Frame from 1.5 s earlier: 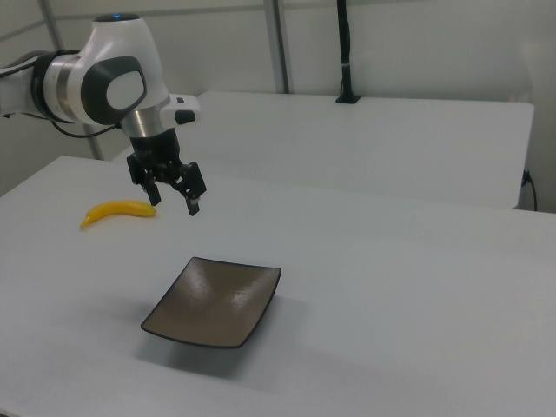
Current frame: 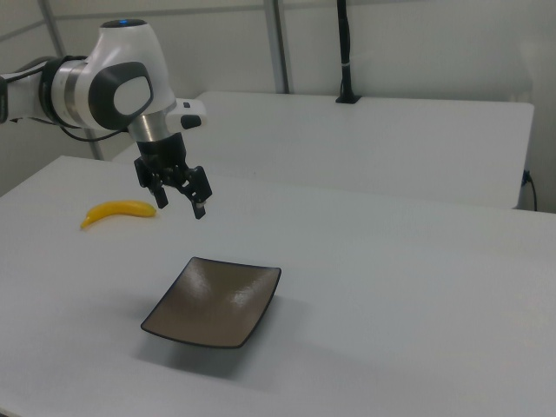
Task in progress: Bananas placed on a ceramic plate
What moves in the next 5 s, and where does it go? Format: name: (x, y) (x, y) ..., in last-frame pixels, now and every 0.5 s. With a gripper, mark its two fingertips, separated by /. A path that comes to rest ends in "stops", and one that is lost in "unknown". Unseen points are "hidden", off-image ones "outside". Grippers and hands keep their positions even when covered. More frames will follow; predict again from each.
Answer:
yellow banana: (118, 210) (118, 210) (118, 210) (118, 210) (118, 210) (118, 210) (118, 210) (121, 204) (123, 199) (130, 197) (146, 201)
gripper: (200, 215)/(166, 206) (200, 214)/(172, 196) (179, 210)/(162, 185) (148, 200)/(140, 174) (132, 197)/(127, 170) (138, 203)/(134, 175) (135, 222)/(131, 195) (135, 213)/(133, 202) (136, 211)/(133, 201) (139, 193)/(136, 184) (152, 197)/(148, 189)

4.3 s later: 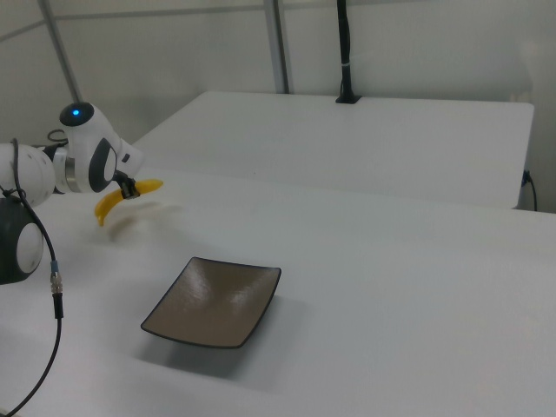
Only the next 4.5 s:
yellow banana: (124, 195) (141, 200) (158, 204) (178, 221) (202, 240) (215, 260) (218, 283) (220, 297) stops
gripper: (136, 196)/(133, 186) (149, 195)/(146, 186) (166, 204)/(161, 197) (189, 222)/(181, 218) (209, 243)/(197, 241) (226, 252)/(196, 248) (216, 243)/(181, 238) (182, 191)/(149, 183) (155, 207)/(121, 201) (162, 203)/(128, 196)

